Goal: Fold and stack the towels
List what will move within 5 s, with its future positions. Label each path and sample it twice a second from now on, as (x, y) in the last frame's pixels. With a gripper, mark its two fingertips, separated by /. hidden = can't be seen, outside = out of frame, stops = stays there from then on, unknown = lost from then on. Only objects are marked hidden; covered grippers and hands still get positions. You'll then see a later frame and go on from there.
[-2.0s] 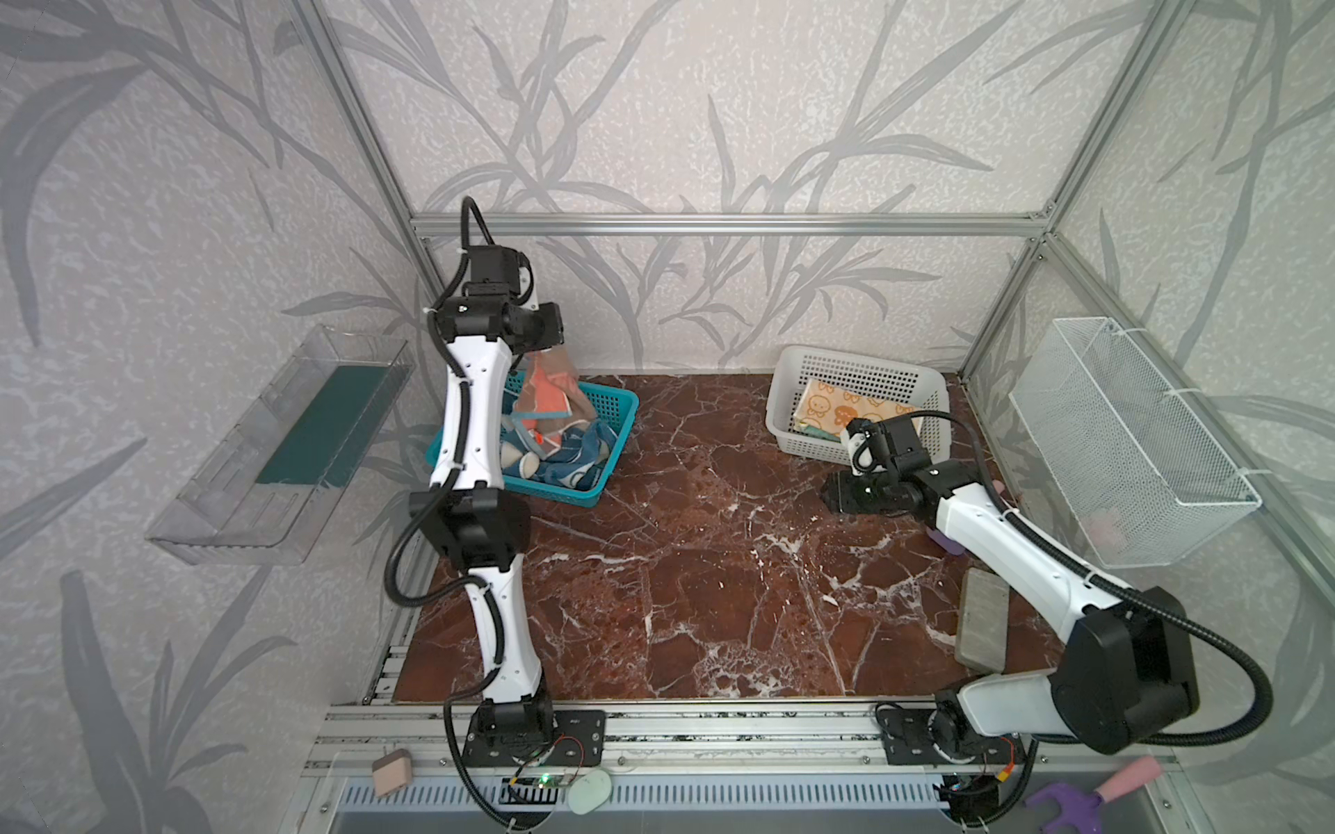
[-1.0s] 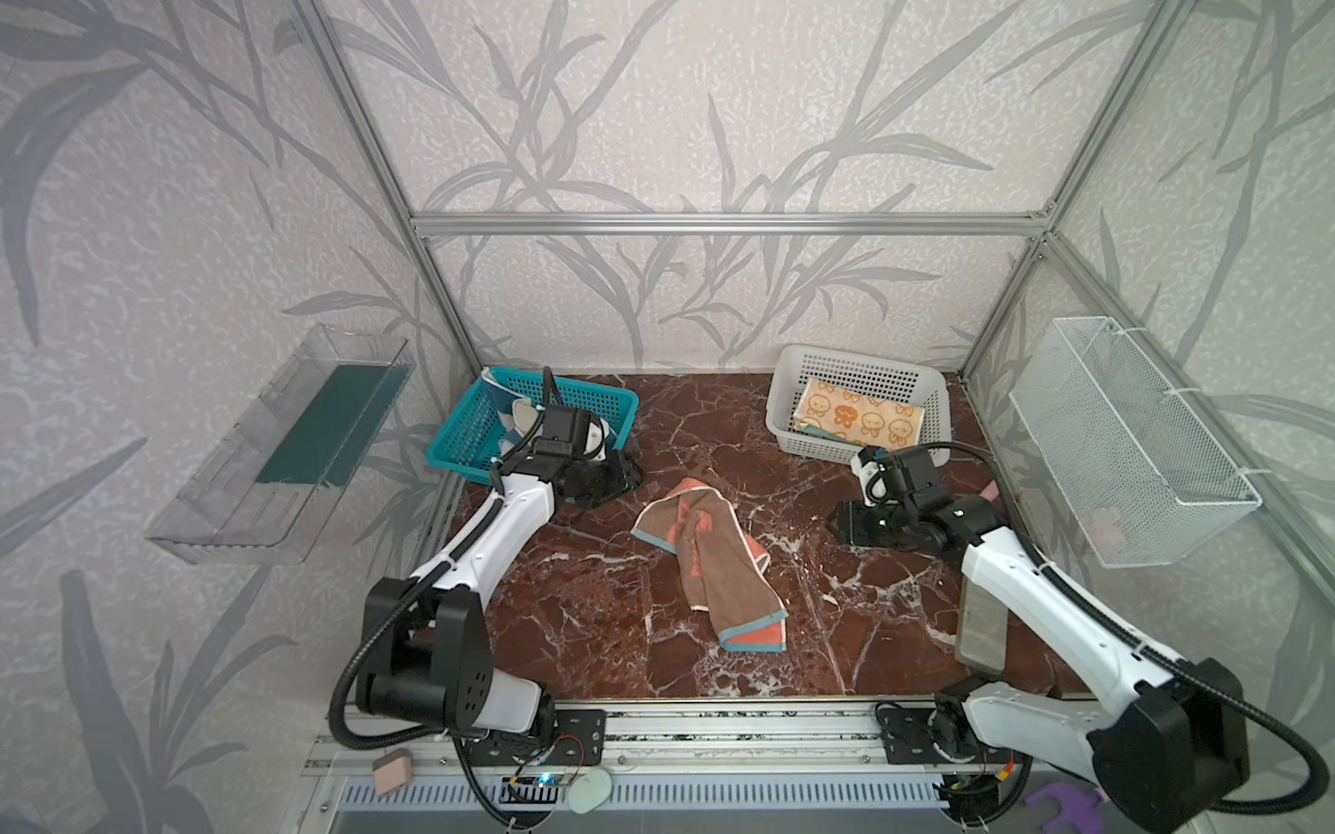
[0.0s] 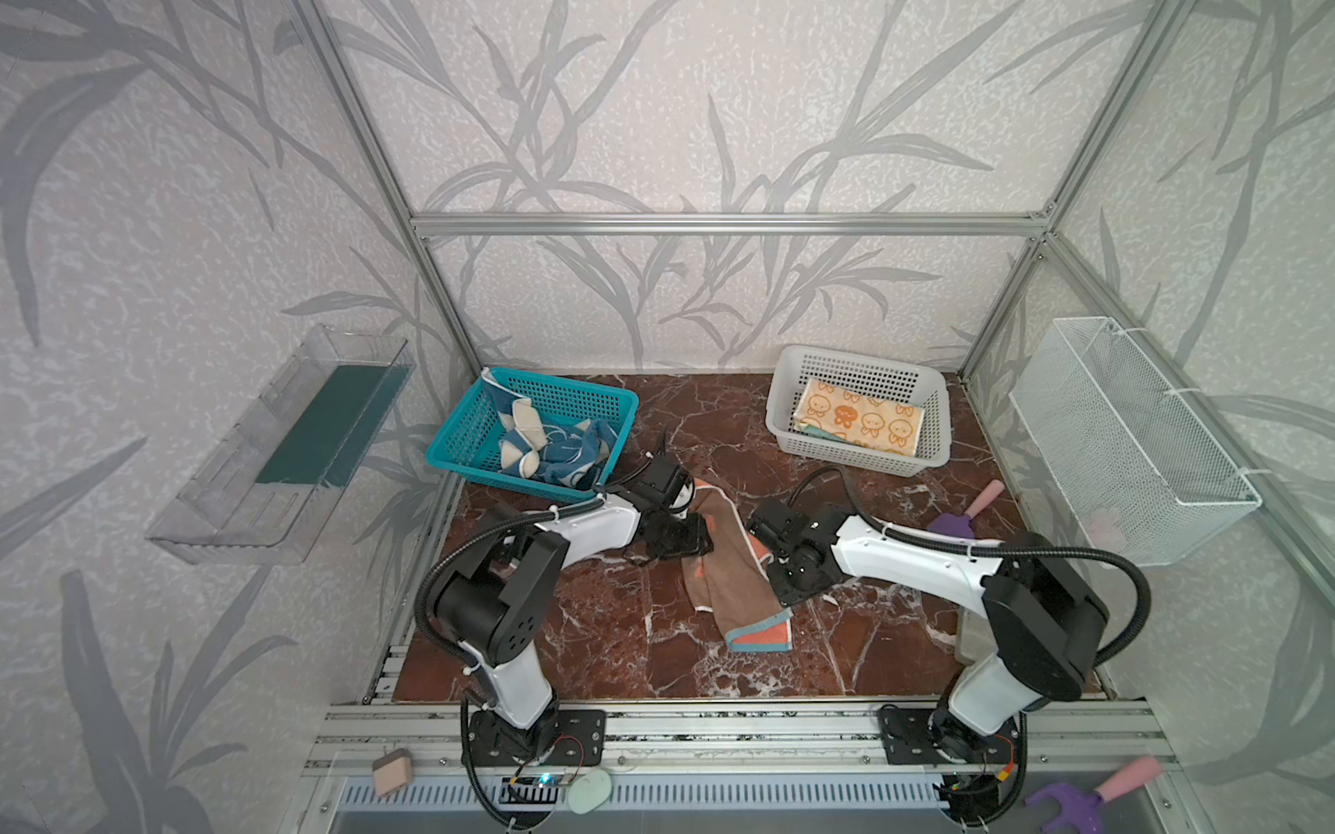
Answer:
orange and brown bear towel: (730, 569) (721, 583) (713, 586) (707, 579) (699, 571) (691, 567) (686, 565) (686, 565) (698, 555) (726, 528) (752, 502)
robot's left gripper: (690, 553)/(710, 550) (672, 565)/(695, 563) (691, 554)/(715, 556) (745, 601)/(762, 614) (762, 604)/(774, 615) (763, 587)/(763, 588) (747, 580)/(747, 580) (756, 583)/(756, 584) (756, 585)/(756, 585) (708, 532)/(708, 532) (671, 403)/(671, 403)
robot's right gripper: (795, 586)/(796, 586) (784, 566)/(799, 562) (765, 621)/(786, 616) (808, 627)/(828, 628) (816, 634)/(835, 637) (774, 626)/(800, 627) (765, 625)/(786, 625) (768, 614)/(791, 613) (760, 612)/(760, 611) (811, 569)/(812, 570) (820, 424)/(821, 424)

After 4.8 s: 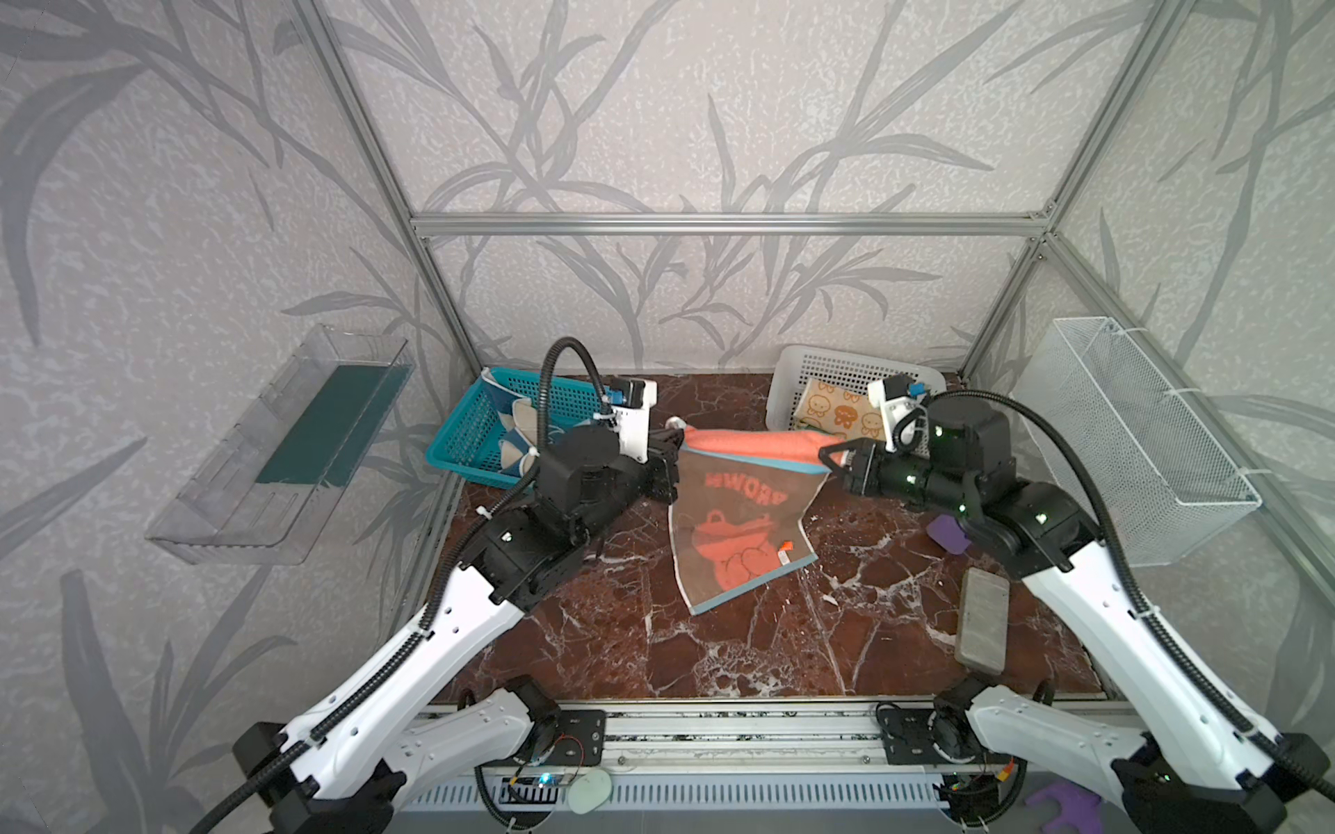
orange and brown bear towel: (745, 511) (768, 486) (801, 496) (712, 547) stops
robot's left gripper: (679, 431)/(679, 431) (678, 407)/(678, 407) (696, 410)/(696, 411) (653, 409)/(653, 409) (657, 436)/(657, 436) (657, 451)/(657, 450) (659, 454)/(659, 454) (658, 456)/(658, 456) (664, 447)/(665, 447) (673, 432)/(673, 432) (680, 409)/(680, 409)
robot's right gripper: (823, 452)/(824, 452) (844, 425)/(844, 425) (906, 430)/(907, 430) (777, 449)/(778, 449) (758, 452)/(778, 454) (726, 480)/(739, 480) (723, 479)/(734, 480) (726, 489)/(739, 489) (727, 469)/(728, 469) (761, 448)/(761, 448) (775, 420)/(775, 420)

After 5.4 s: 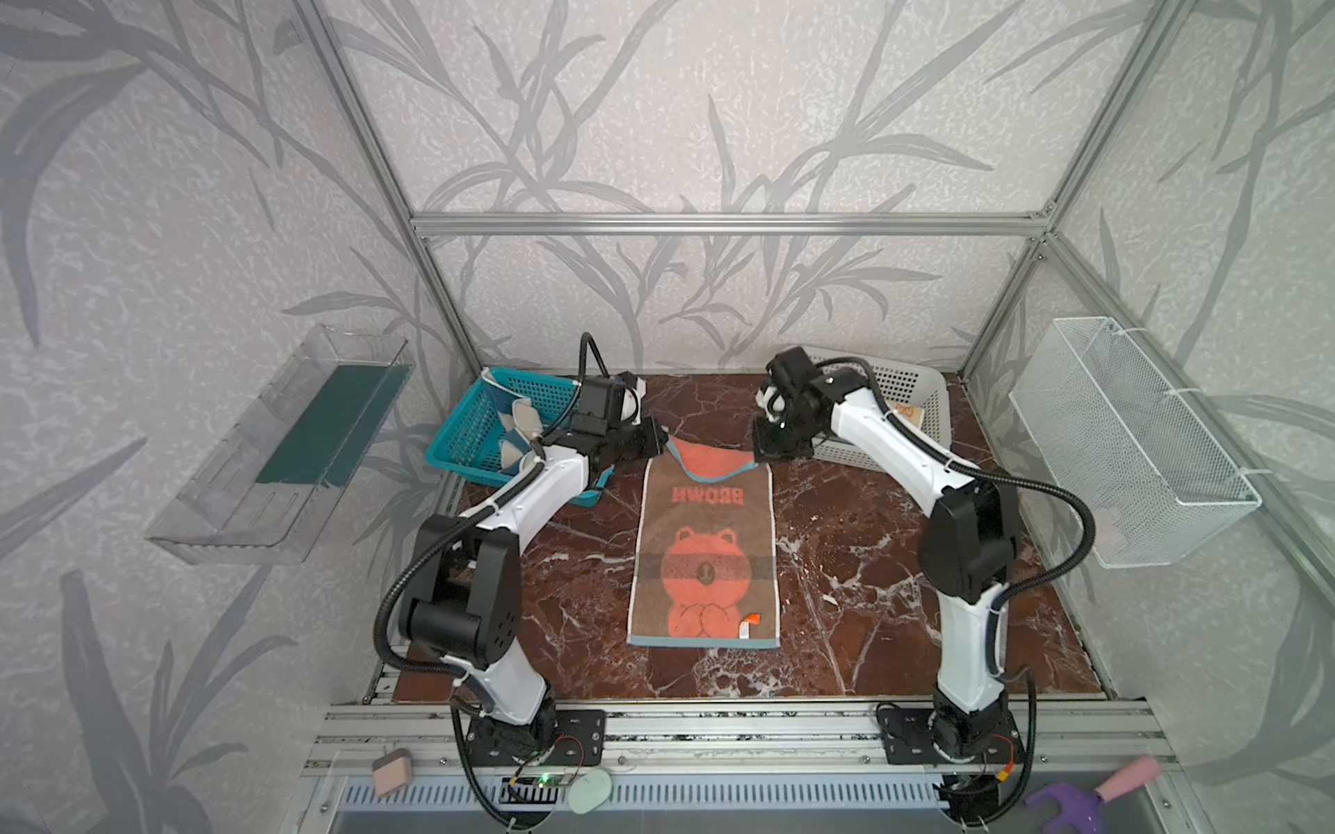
orange and brown bear towel: (705, 548) (717, 566) (729, 549) (740, 550) (741, 541) (737, 542) (735, 544) (733, 550) (730, 556) (730, 537) (723, 553)
robot's left gripper: (668, 437)/(668, 437) (661, 556)/(661, 556) (673, 499)/(674, 499) (682, 548)/(682, 548) (682, 550)/(683, 550) (678, 517)/(678, 517) (677, 584)/(677, 584) (671, 568)/(671, 568) (671, 604)/(672, 604) (671, 576)/(671, 576) (668, 596)/(668, 596)
robot's right gripper: (755, 459)/(755, 459) (755, 561)/(756, 561) (764, 486)/(765, 486) (798, 515)/(799, 515) (803, 565)/(803, 565) (799, 501)/(800, 501) (810, 587)/(811, 587) (811, 567)/(812, 567) (808, 601)/(808, 601) (804, 579)/(805, 579) (811, 588)/(812, 588)

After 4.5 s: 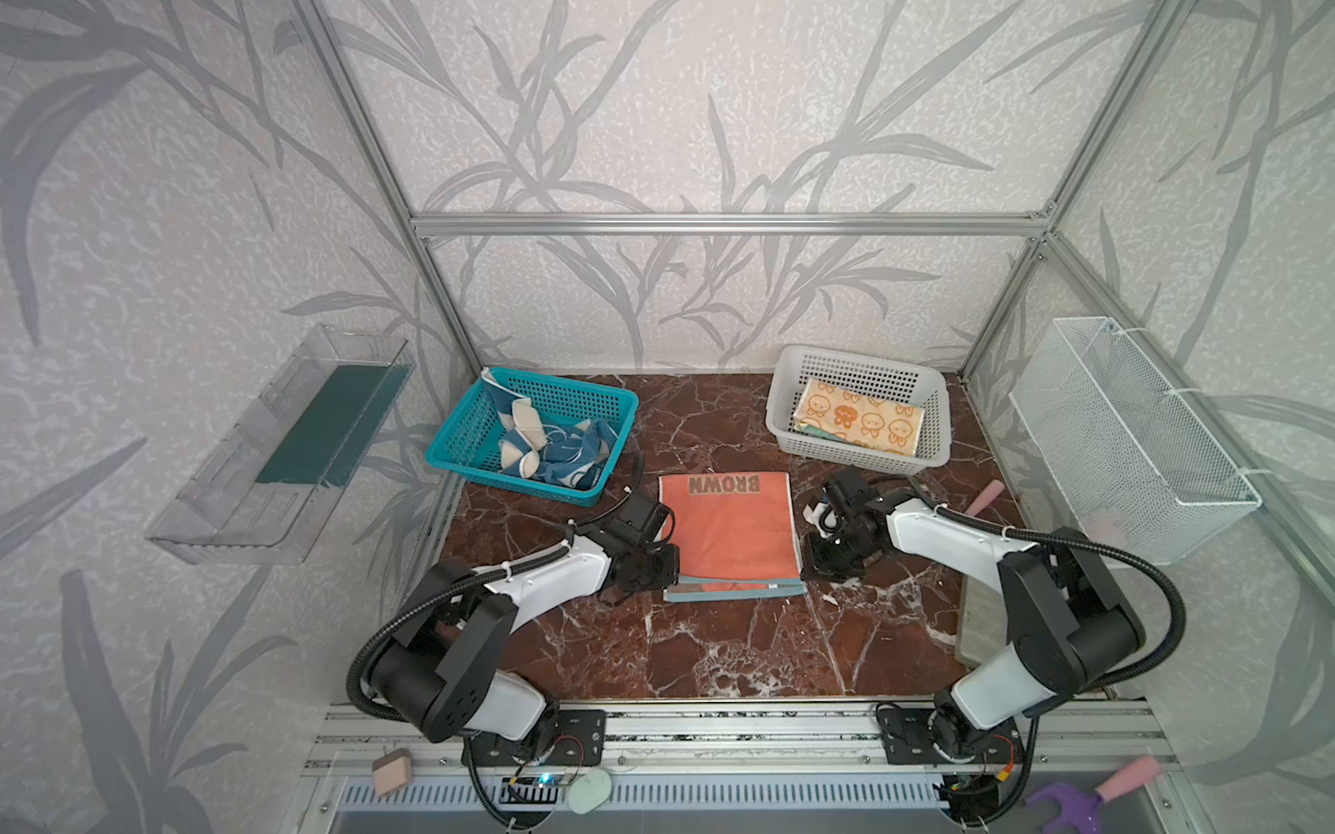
orange and brown bear towel: (730, 536) (723, 554) stops
robot's left gripper: (670, 575)/(670, 575) (664, 603)/(664, 603) (663, 606)/(663, 606) (664, 606)/(664, 606) (665, 603)/(665, 603) (656, 586)/(656, 586) (657, 594)/(657, 594) (659, 603)/(659, 603) (659, 603)/(659, 603) (658, 599)/(658, 599) (661, 550)/(661, 550)
robot's right gripper: (804, 577)/(804, 577) (813, 593)/(814, 593) (820, 597)/(820, 597) (786, 603)/(800, 604) (782, 608)/(783, 608) (779, 582)/(779, 582) (785, 596)/(787, 596) (778, 600)/(790, 600) (773, 600)/(783, 601) (771, 580)/(772, 580) (788, 519)/(789, 519)

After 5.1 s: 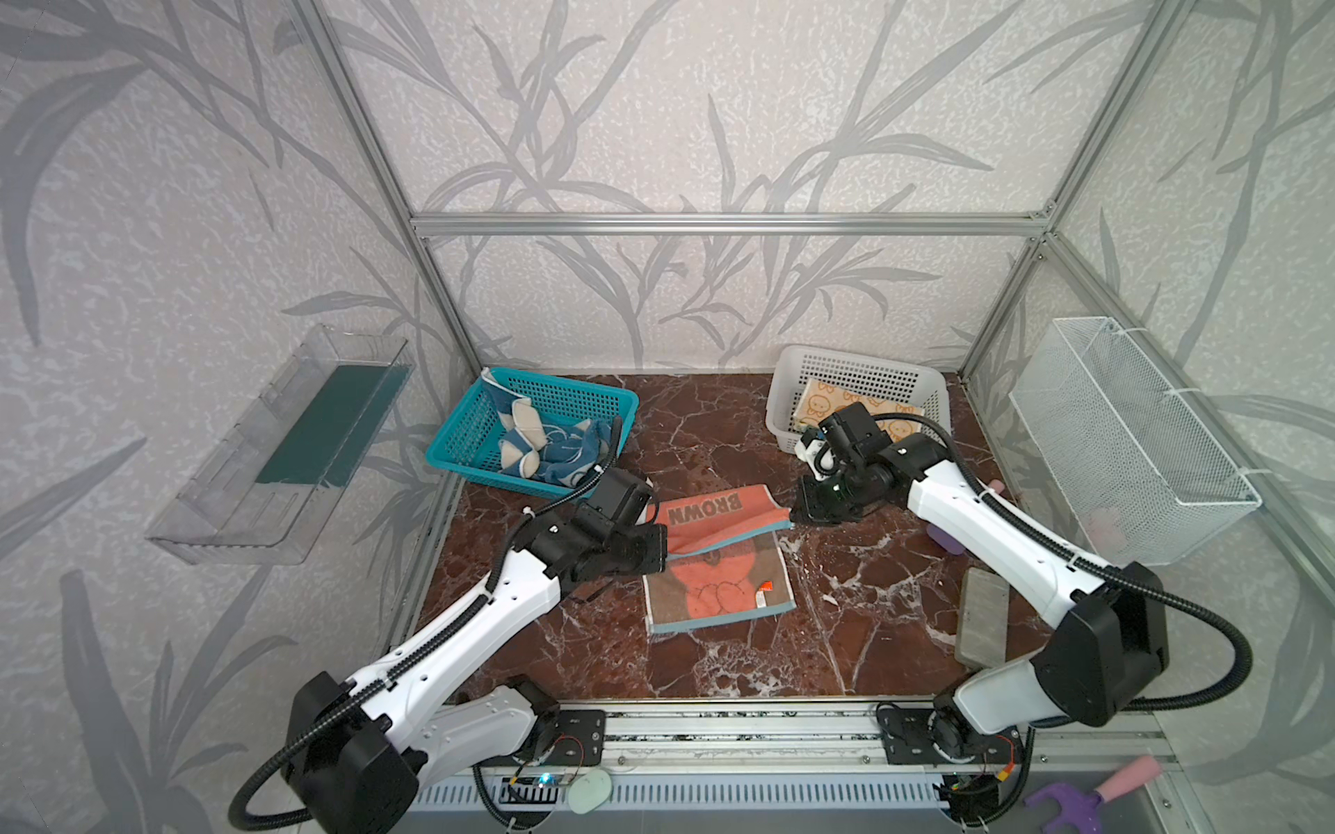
orange and brown bear towel: (718, 559) (716, 560) (715, 562) (713, 563) (722, 577) (730, 590) (730, 590) (730, 588) (730, 571) (740, 543) (738, 561)
robot's left gripper: (660, 552)/(660, 552) (655, 601)/(656, 601) (634, 609)/(651, 606) (652, 616)/(661, 615) (637, 637)/(650, 634) (652, 541)/(677, 537) (651, 528)/(675, 524) (660, 530)/(669, 528) (673, 505)/(674, 505) (682, 483)/(682, 483) (671, 540)/(671, 540)
robot's right gripper: (790, 518)/(791, 518) (794, 583)/(795, 583) (788, 603)/(808, 604) (767, 601)/(782, 601) (785, 636)/(803, 634) (786, 527)/(808, 529) (775, 524)/(795, 526) (777, 521)/(785, 522) (790, 509)/(790, 509) (801, 482)/(801, 482) (801, 541)/(802, 541)

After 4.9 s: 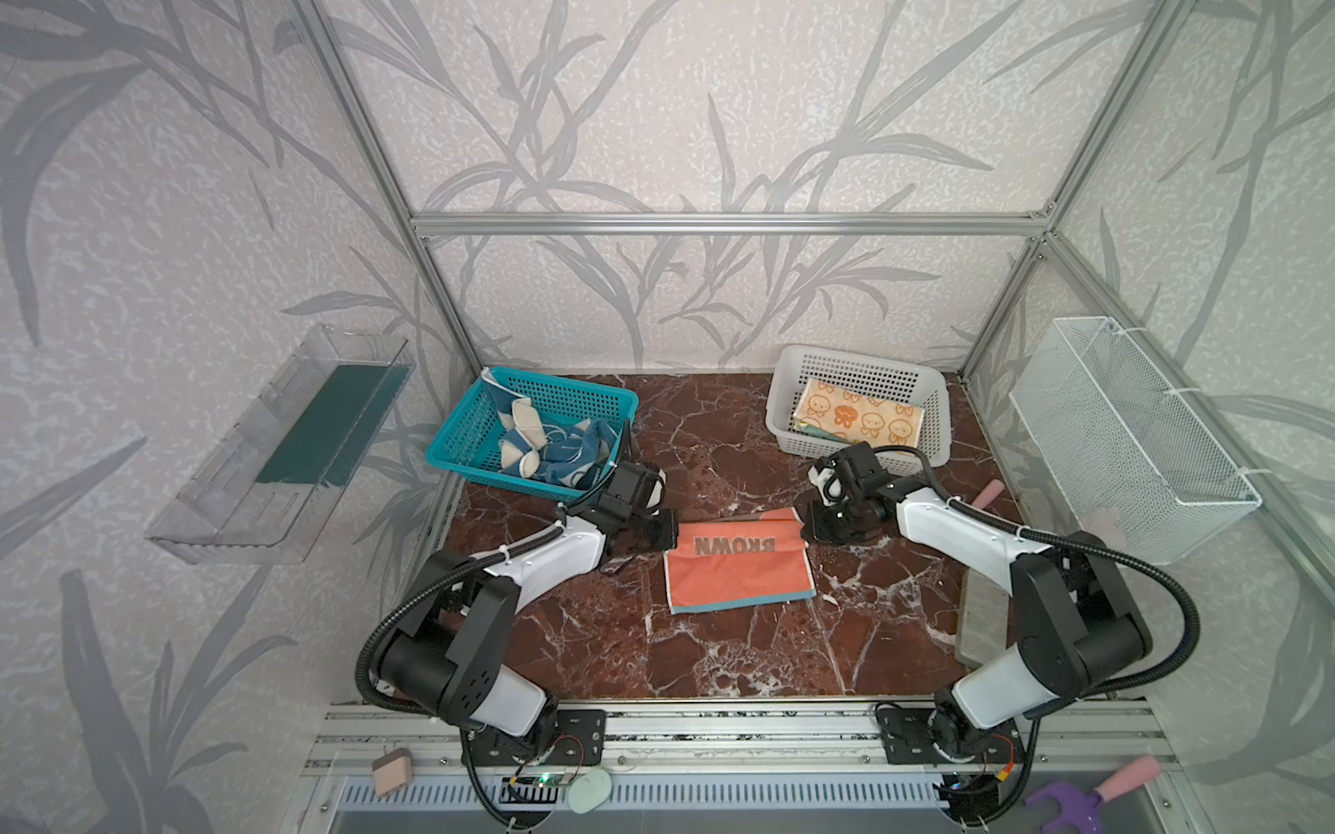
orange and brown bear towel: (738, 561) (737, 565) (738, 575) (738, 575) (738, 575) (738, 575) (738, 575) (738, 578) (724, 588) (711, 453) (799, 400)
robot's left gripper: (674, 532)/(674, 532) (673, 531)/(673, 531) (677, 578)/(678, 578) (656, 570)/(673, 568) (679, 576)/(685, 576) (686, 614)/(691, 614) (732, 561)/(737, 562) (763, 583)/(768, 584) (755, 583)/(759, 584) (711, 541)/(717, 542) (699, 550)/(706, 552)
robot's right gripper: (803, 534)/(803, 534) (804, 525)/(804, 525) (810, 571)/(811, 571) (811, 566)/(829, 566) (794, 557)/(810, 557) (806, 591)/(826, 589) (797, 560)/(821, 561) (780, 562)/(802, 565) (764, 559)/(766, 560) (728, 433)/(730, 433) (820, 380)/(822, 381)

